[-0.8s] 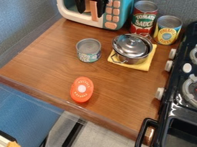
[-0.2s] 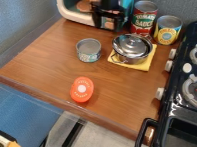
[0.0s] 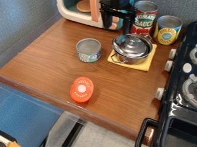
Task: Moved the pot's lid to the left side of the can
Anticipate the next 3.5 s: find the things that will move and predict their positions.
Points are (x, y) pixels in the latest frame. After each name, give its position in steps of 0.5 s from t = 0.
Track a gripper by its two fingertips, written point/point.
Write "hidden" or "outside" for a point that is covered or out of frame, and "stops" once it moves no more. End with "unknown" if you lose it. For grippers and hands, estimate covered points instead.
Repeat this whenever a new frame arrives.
silver metal pot lid: (130, 46) (130, 46) (131, 46) (132, 47) (135, 36) (105, 10) (75, 12) (65, 26)
black robot gripper: (107, 28)/(126, 34) (114, 33)/(132, 40) (121, 39)/(135, 45) (127, 45)/(133, 48) (130, 34)/(136, 36) (100, 6)/(106, 8) (71, 9)/(78, 10) (61, 24)/(67, 25)

